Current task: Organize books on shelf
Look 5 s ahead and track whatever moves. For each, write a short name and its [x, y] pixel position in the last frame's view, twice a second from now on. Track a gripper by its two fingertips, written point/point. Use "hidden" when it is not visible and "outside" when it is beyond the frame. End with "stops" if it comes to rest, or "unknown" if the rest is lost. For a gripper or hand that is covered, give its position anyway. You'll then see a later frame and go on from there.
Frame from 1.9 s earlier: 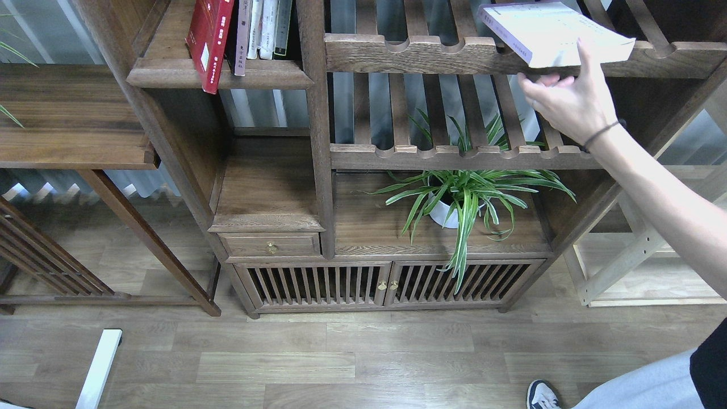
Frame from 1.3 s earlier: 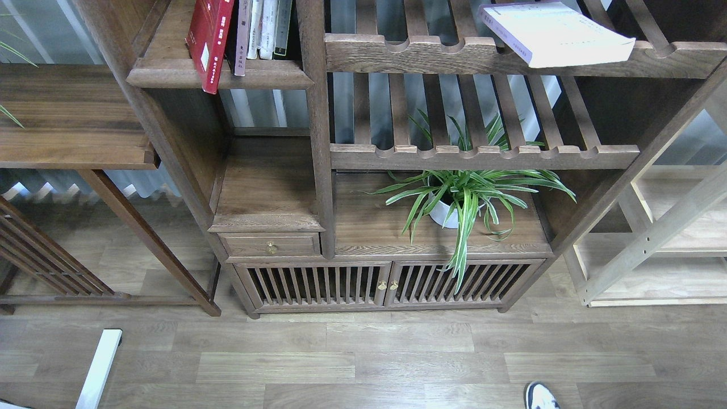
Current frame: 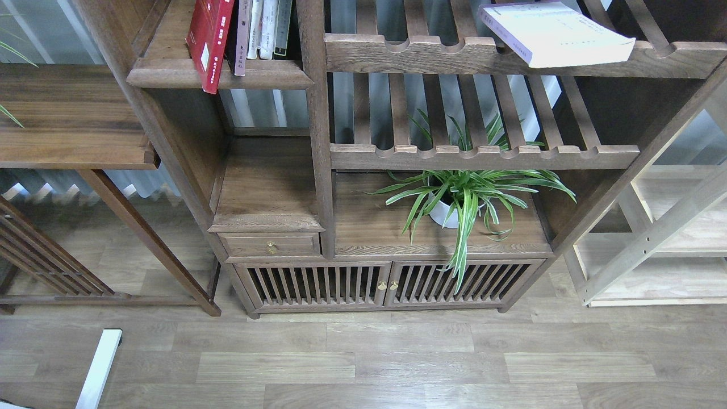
robot's left gripper: outside outside outside outside outside outside outside outside outside outside [272, 396]/outside
robot's right gripper: outside outside outside outside outside outside outside outside outside [487, 352]/[464, 386] [474, 326]/[447, 356]

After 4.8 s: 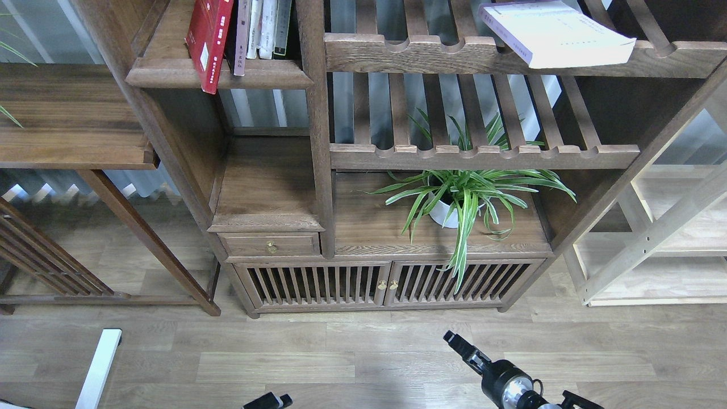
robot's left gripper: [275, 408]/outside [271, 400]/outside [273, 388]/outside [271, 380]/outside [268, 369]/[296, 402] [262, 372]/[289, 405] [257, 358]/[286, 388] [252, 353]/[281, 382] [251, 337]/[280, 366] [249, 312]/[279, 340] [256, 297]/[285, 326]
robot's right gripper: [482, 336]/[457, 368] [475, 323]/[447, 352] [473, 320]/[445, 349] [458, 304]/[431, 335] [444, 237]/[410, 262] [445, 183]/[403, 205] [470, 154]/[424, 171] [526, 125]/[475, 139] [547, 109]/[492, 125] [528, 202]/[481, 213] [537, 217]/[490, 229]

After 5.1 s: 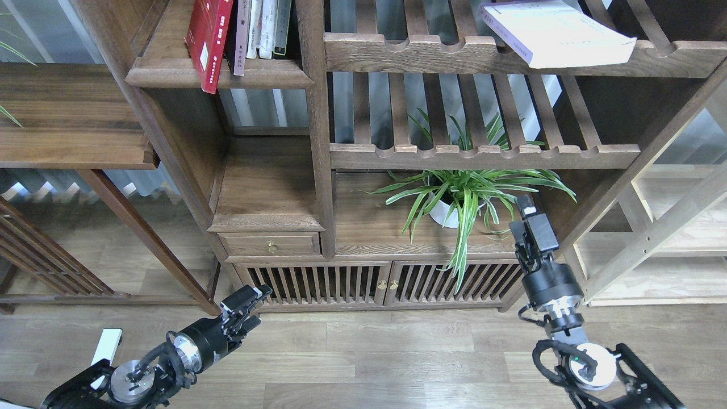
pale lavender book: [556, 32] [556, 32] [556, 32] [556, 32] [556, 32] [556, 32] [556, 32] [553, 28] [545, 17] [554, 7] [578, 65]
robot's left gripper: [255, 293]/[284, 322] [253, 283]/[282, 312] [253, 278]/[282, 307] [247, 276]/[277, 304] [236, 280]/[267, 306] [229, 285]/[261, 311] [229, 286]/[260, 312] [227, 291]/[258, 316] stops
robot's right gripper: [541, 206]/[493, 218] [584, 141]/[529, 164] [603, 80]/[542, 107] [599, 51]/[536, 79] [578, 42]/[518, 74] [574, 39]/[515, 70] [593, 31]/[532, 60] [591, 26]/[542, 50] [564, 24]/[551, 31] [573, 22]/[569, 23] [588, 105]/[585, 106]

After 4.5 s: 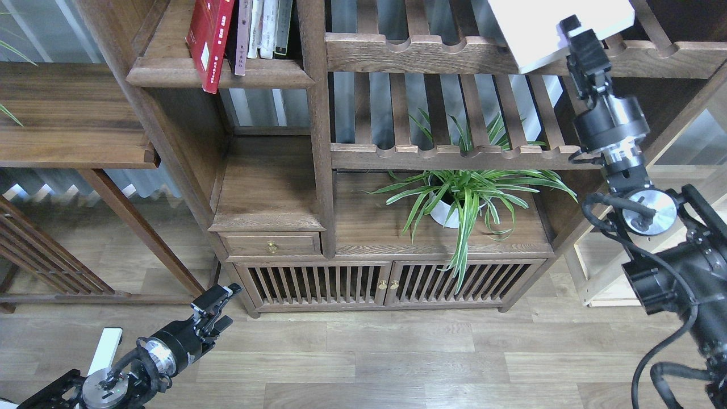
pale lavender book: [554, 7] [579, 66] [535, 138] [446, 215] [389, 251] [341, 261] [317, 274] [308, 281] [304, 289] [305, 298] [295, 304]
robot's left gripper: [225, 293]/[257, 319] [229, 293]/[260, 319] [237, 296]/[268, 322] [246, 278]/[277, 306] [234, 254]/[266, 284] [262, 273]/[290, 307] [277, 272]/[304, 309] [275, 272]/[301, 308] [291, 286]/[305, 311] [293, 303]/[295, 306] [289, 312]/[290, 313]
robot's right gripper: [574, 23]/[571, 25] [587, 109]/[584, 109] [543, 200]/[540, 201] [444, 246]/[441, 248] [383, 284]/[380, 286] [344, 292]/[341, 295] [321, 306]/[319, 309] [317, 312]/[314, 315] [309, 316]/[306, 320] [315, 310]/[307, 322] [343, 294]/[311, 339]

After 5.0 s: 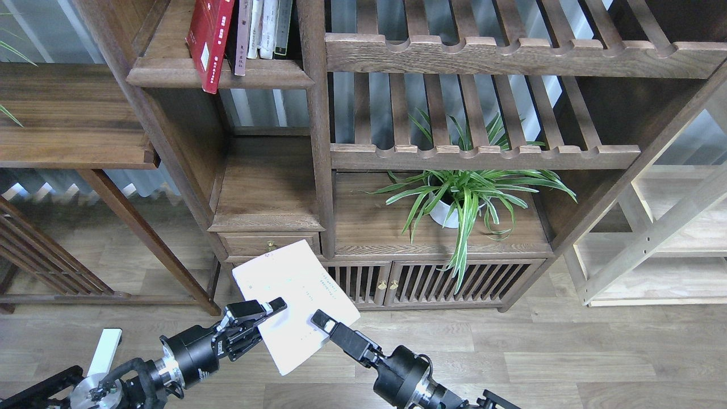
pale lavender book: [294, 304] [258, 275] [191, 220] [119, 219] [85, 199] [74, 161] [57, 91] [88, 37] [126, 3] [171, 7] [177, 2]
robot's left gripper: [289, 311]/[290, 312] [251, 277]/[251, 278] [184, 228]/[184, 229] [118, 230]/[119, 231] [85, 213]/[87, 214] [73, 184]/[75, 186] [54, 104]/[55, 106] [84, 46]/[86, 48] [106, 2]/[107, 4] outside outside
robot's right gripper: [342, 295]/[310, 340] [415, 281]/[382, 313] [447, 252]/[411, 277] [449, 214]/[411, 239] [457, 208]/[418, 232] [464, 207]/[424, 228] [468, 211]/[428, 231] [469, 212]/[429, 232] [469, 213]/[429, 232] stops

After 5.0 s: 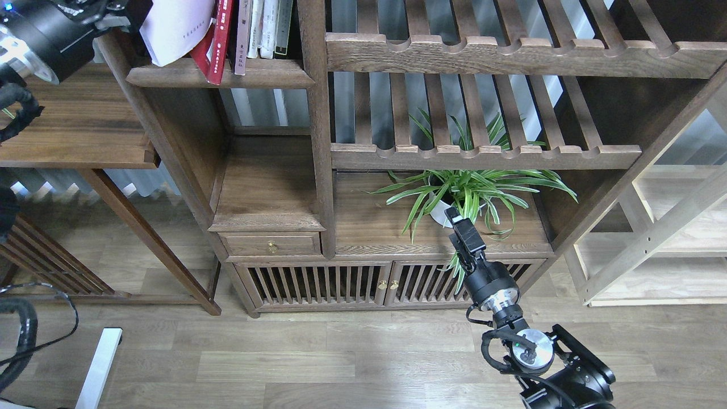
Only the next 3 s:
pale lavender book: [177, 2] [187, 3] [196, 4] [184, 6] [176, 16] stops
robot's left gripper: outside outside outside outside outside outside outside/[218, 37]
robot's right gripper: [474, 215]/[433, 233] [475, 219]/[434, 237] [476, 225]/[435, 243] [475, 237]/[435, 254] [476, 238]/[436, 256] [474, 234]/[433, 252] [457, 184]/[414, 204]

